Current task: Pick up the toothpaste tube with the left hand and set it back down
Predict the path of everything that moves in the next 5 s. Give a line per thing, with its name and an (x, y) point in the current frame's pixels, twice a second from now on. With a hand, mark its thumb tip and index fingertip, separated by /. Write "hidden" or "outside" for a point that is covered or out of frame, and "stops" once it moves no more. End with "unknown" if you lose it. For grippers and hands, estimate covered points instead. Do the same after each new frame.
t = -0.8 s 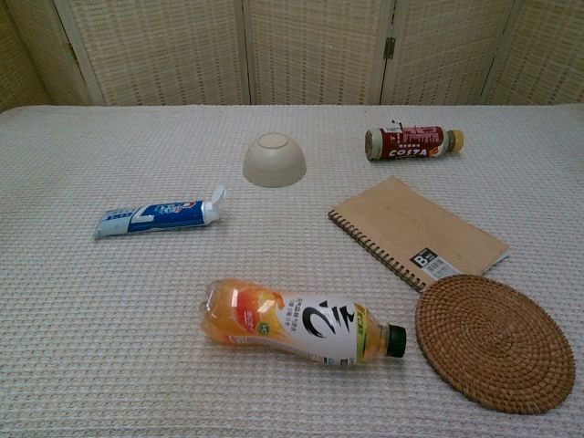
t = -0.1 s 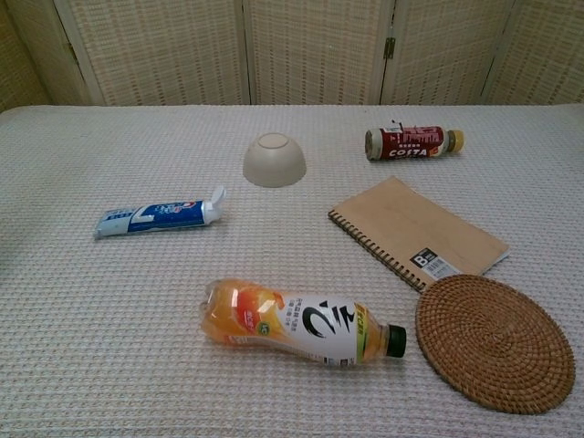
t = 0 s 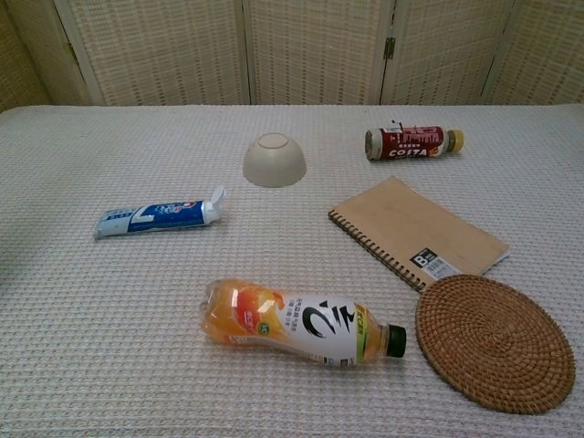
blue toothpaste tube: (162, 216) (162, 216) (162, 216) (163, 215) (163, 214) (159, 213) (163, 201) (204, 191) (240, 185) (252, 187) (252, 189)
left robot hand: outside (109, 200)/(136, 137) (133, 221)/(155, 164) (140, 224)/(155, 180) (145, 225)/(153, 193) (148, 223)/(147, 200) (153, 212)/(149, 190) (191, 203)/(189, 178) (225, 199)/(224, 172) (236, 201)/(233, 173) (237, 203)/(233, 174)
right robot hand: outside outside outside outside outside outside outside (551, 120)/(480, 46) (442, 145)/(379, 105) (391, 161)/(336, 136) (382, 176)/(333, 158)

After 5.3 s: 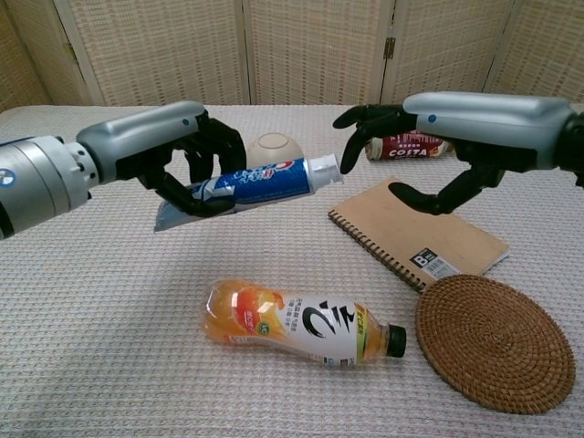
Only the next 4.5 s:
blue toothpaste tube: (248, 189) (248, 185) (263, 178) (277, 168) (283, 153) (279, 151) (281, 141) (253, 163) (183, 211) (147, 224)
left robot hand: (234, 203)/(230, 173) (230, 200)/(227, 170) (244, 194)/(239, 164) (263, 184)/(255, 153) (269, 171)/(262, 139) (269, 168)/(262, 136) (271, 161)/(263, 129) (244, 179)/(237, 149) (181, 220)/(176, 196) (128, 219)/(132, 183)
right robot hand: (391, 186)/(344, 172) (394, 165)/(335, 117) (359, 168)/(309, 68) (314, 129)/(276, 37) (294, 97)/(262, 17) (285, 70)/(253, 0) (298, 50)/(266, 0) (370, 20)/(334, 0) (442, 70)/(417, 4) (538, 131)/(502, 14)

